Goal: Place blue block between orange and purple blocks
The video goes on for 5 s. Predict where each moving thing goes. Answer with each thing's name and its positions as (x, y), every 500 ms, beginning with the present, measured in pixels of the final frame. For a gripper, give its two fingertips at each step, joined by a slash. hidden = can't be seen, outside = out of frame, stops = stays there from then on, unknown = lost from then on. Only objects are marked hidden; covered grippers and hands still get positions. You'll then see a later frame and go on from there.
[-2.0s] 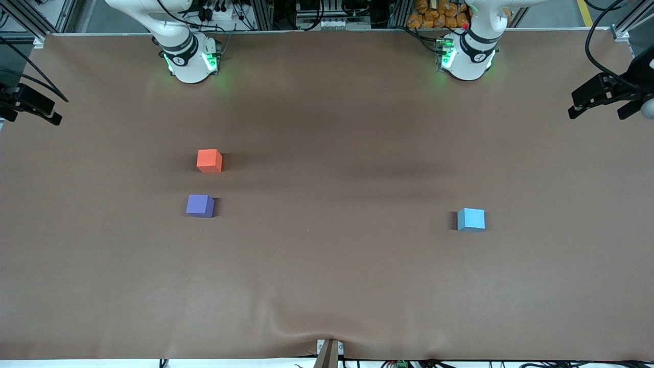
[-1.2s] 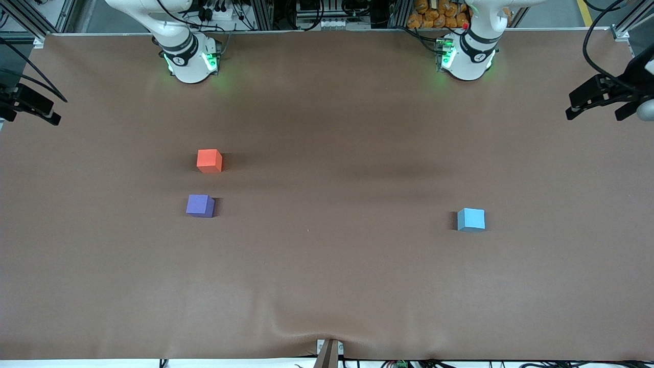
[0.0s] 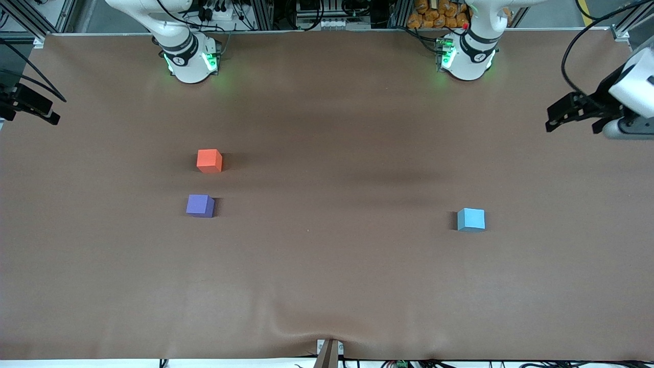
light blue block: (471, 220) (471, 220) (471, 220) (471, 220) (471, 220) (471, 220) (471, 220) (470, 220) (451, 217) (417, 213) hidden
robot's left gripper: (549, 128)/(592, 129) (526, 155)/(566, 156) (504, 178)/(539, 179) (478, 202)/(508, 204) (465, 212)/(493, 215) (461, 215)/(488, 218) (457, 220)/(484, 224) (456, 220)/(480, 224) (455, 224)/(473, 228) (401, 208)/(421, 215) (338, 190)/(356, 198)

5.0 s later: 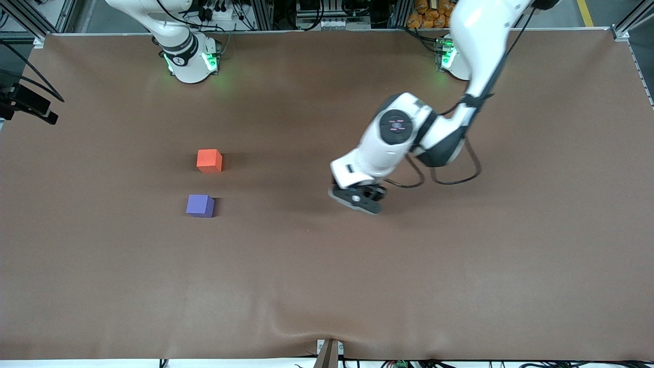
robot's left gripper: (341, 191)/(359, 199) (300, 183)/(317, 189) (292, 184)/(315, 191) (294, 186)/(324, 193) (411, 201)/(451, 199) (519, 192)/(561, 183) (563, 179)/(606, 170) (568, 172)/(613, 163) (577, 168)/(621, 159) (568, 144)/(611, 136) (565, 133)/(608, 126)
robot's right gripper: (14, 116)/(55, 120) (14, 116)/(55, 120) (14, 117)/(55, 121) (16, 118)/(57, 122) (50, 130)/(89, 132) (120, 138)/(156, 136) (223, 156)/(256, 160) (282, 169)/(311, 172) (287, 182)/(314, 185) stops

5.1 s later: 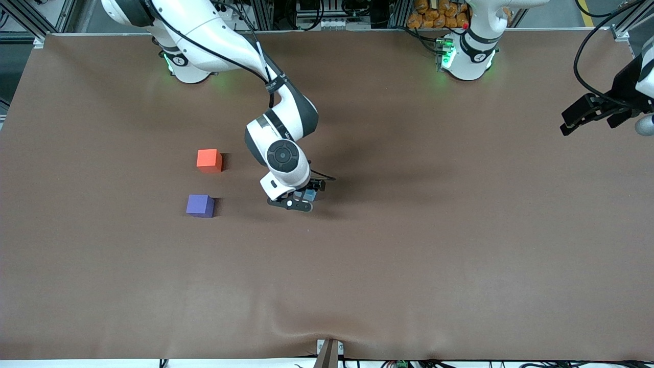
light blue block: (307, 187) (307, 187) (307, 187) (294, 189) (240, 195) (210, 189) (189, 179) (193, 179) (198, 180) (201, 181) (203, 184)
robot's left gripper: (565, 132)/(608, 125) (549, 122)/(593, 119) (549, 122)/(594, 119) stops
robot's right gripper: (288, 184)/(315, 189) (291, 185)/(316, 189) (295, 185)/(315, 190) (297, 188)/(313, 192) (237, 197)/(255, 201) (178, 185)/(196, 186) (173, 178)/(189, 178) (181, 178)/(197, 177) (185, 178)/(201, 178) (189, 180)/(204, 180) (191, 183)/(206, 183)

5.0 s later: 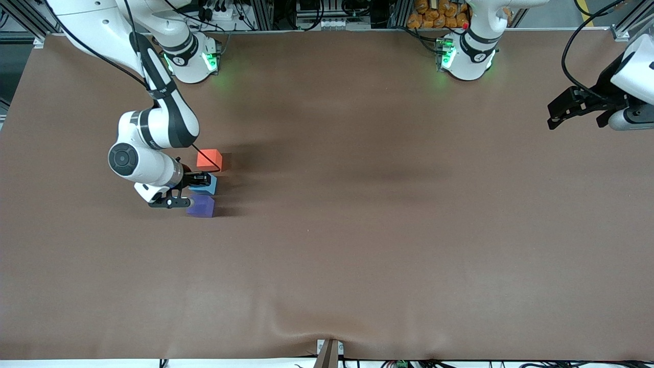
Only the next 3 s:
robot's right gripper: (191, 183)/(206, 183) (192, 182)/(207, 182) (190, 182)/(211, 182) (177, 187)/(205, 188) (106, 214)/(140, 216) (37, 188)/(76, 187) outside/(41, 119)

